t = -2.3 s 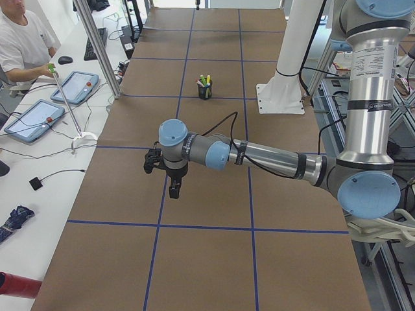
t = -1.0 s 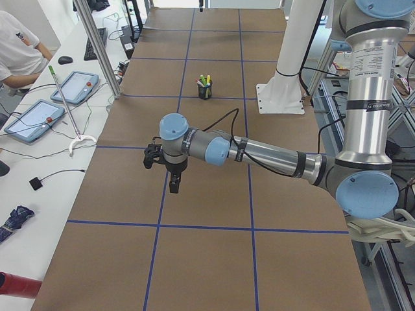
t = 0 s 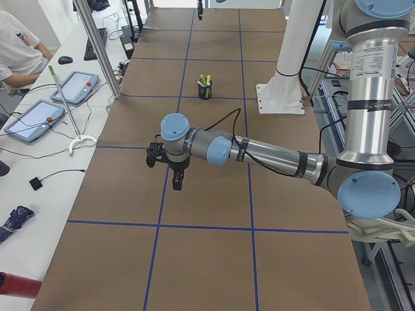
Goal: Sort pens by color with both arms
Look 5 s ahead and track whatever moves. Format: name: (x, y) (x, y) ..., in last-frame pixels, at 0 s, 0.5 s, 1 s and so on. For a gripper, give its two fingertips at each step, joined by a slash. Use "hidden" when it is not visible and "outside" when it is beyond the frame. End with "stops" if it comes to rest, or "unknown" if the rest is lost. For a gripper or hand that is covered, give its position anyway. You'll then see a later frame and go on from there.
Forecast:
blue marker pen: (205, 89) (205, 89) (205, 89) (205, 89) (205, 89) (205, 89) (205, 87) (206, 82) (206, 77) (197, 69) (181, 60)
robot's left gripper: (179, 187)/(182, 167) (181, 186)/(184, 166) (185, 184)/(186, 164) (185, 183)/(187, 163) stops
robot's right gripper: (201, 20)/(200, 17) (195, 37)/(196, 34) (195, 57)/(198, 52) (200, 77)/(205, 70) (203, 85)/(207, 78) (205, 86)/(209, 80) (207, 87)/(210, 82) (208, 85)/(209, 84) (211, 75)/(212, 74) (205, 57)/(207, 55) (188, 35)/(189, 34)

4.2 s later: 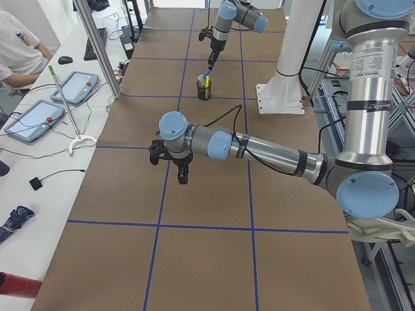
blue marker pen: (206, 75) (190, 65) (175, 56) (163, 53) (163, 63) (163, 73) (163, 80) stops
robot's left gripper: (185, 180)/(187, 160) (185, 180)/(187, 160) (185, 179)/(187, 159) (184, 177)/(187, 156) (184, 176)/(187, 156) (184, 175)/(187, 155) (181, 163)/(183, 144) (183, 127)/(181, 112) (188, 101)/(184, 89) (190, 87)/(185, 77) (197, 86)/(193, 78)
robot's right gripper: (210, 69)/(211, 68) (198, 44)/(199, 43) (180, 36)/(181, 35) (161, 62)/(161, 61) (164, 73)/(164, 71) (169, 76)/(169, 74) (170, 77)/(170, 71) (173, 67)/(173, 59) (173, 54)/(174, 47) (175, 45)/(176, 40) (176, 44)/(177, 39)

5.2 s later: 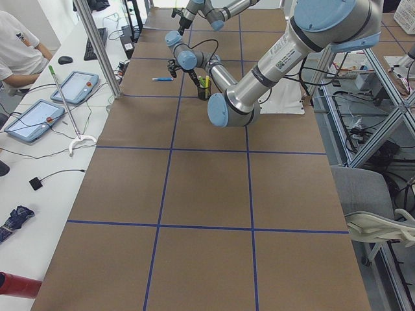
white marker with red cap: (202, 89) (202, 89) (202, 87) (193, 74) (176, 68) (164, 67) (159, 74) (156, 80) (158, 83) (161, 85) (163, 87)
robot's left gripper: (199, 86)/(195, 79) (199, 87)/(196, 81) (197, 84)/(196, 82) (186, 67)/(185, 64) (169, 57)/(168, 54) (166, 68)/(165, 65) (159, 76)/(159, 74) (159, 78)/(158, 76) (163, 73)/(162, 62) (163, 74)/(162, 61) (158, 87)/(156, 72)
robot's right gripper: (176, 44)/(177, 39) (176, 44)/(177, 39) (177, 44)/(177, 39) (176, 44)/(177, 39) (175, 44)/(176, 38) (175, 42)/(176, 36) (176, 41)/(177, 35) (176, 41)/(177, 35) (176, 43)/(177, 37) (183, 57)/(185, 54) (188, 66)/(192, 64)

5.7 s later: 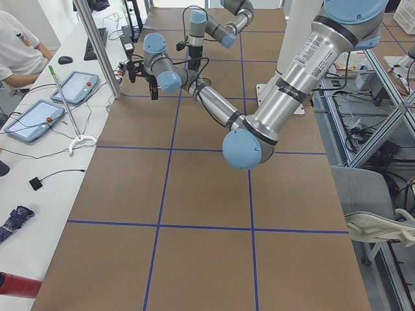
robot's left gripper: (153, 99)/(151, 83) (152, 102)/(150, 86) (153, 104)/(150, 88) (153, 106)/(151, 89) (153, 105)/(151, 89) (153, 105)/(151, 89) (153, 104)/(151, 88) (154, 105)/(151, 88) (154, 106)/(151, 90) (155, 108)/(152, 92) (157, 108)/(155, 91)
robot's right gripper: (191, 79)/(196, 75) (196, 86)/(196, 80) (201, 89)/(198, 81) (201, 88)/(198, 81) (201, 89)/(198, 82) (201, 88)/(198, 83) (200, 87)/(199, 84) (197, 75)/(196, 73) (185, 57)/(184, 55) (159, 57)/(159, 55) (144, 67)/(144, 65)

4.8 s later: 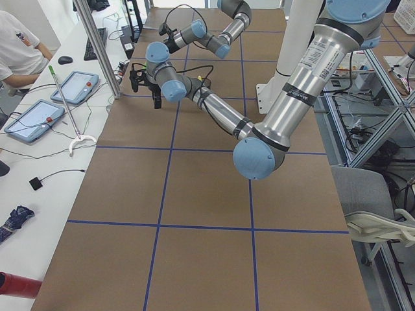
green highlighter pen: hidden hidden (152, 91) (157, 94) (163, 98) stops
robot's left gripper: (156, 108)/(154, 91) (159, 108)/(156, 91) (160, 108)/(157, 91) (159, 107)/(157, 91) (164, 99)/(159, 82) (181, 82)/(174, 69) (193, 74)/(184, 65) (198, 76)/(186, 71) (204, 79)/(194, 76) (203, 80)/(197, 78) (201, 81)/(197, 79)
robot's right gripper: (148, 60)/(148, 58) (143, 75)/(144, 73) (151, 86)/(151, 84) (159, 89)/(158, 82) (171, 81)/(169, 72) (171, 60)/(171, 55) (173, 47)/(176, 43) (174, 44)/(178, 41) stops

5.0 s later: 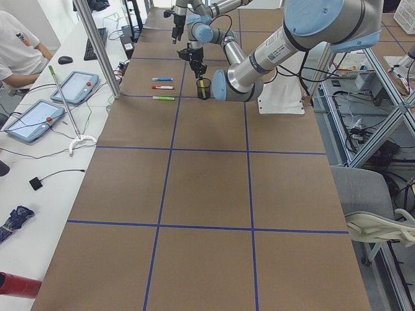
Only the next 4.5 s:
yellow highlighter pen: (202, 87) (202, 86) (202, 85) (201, 83) (200, 82) (194, 75) (188, 68) (167, 81) (160, 91) (154, 100)
robot's left gripper: (201, 81)/(197, 79) (202, 80)/(198, 78) (204, 81)/(200, 79) (203, 80)/(201, 79) (202, 75)/(201, 74) (201, 64)/(200, 62) (194, 61)/(192, 59) (172, 77)/(172, 75) (157, 96)/(157, 94) (159, 102)/(159, 100)

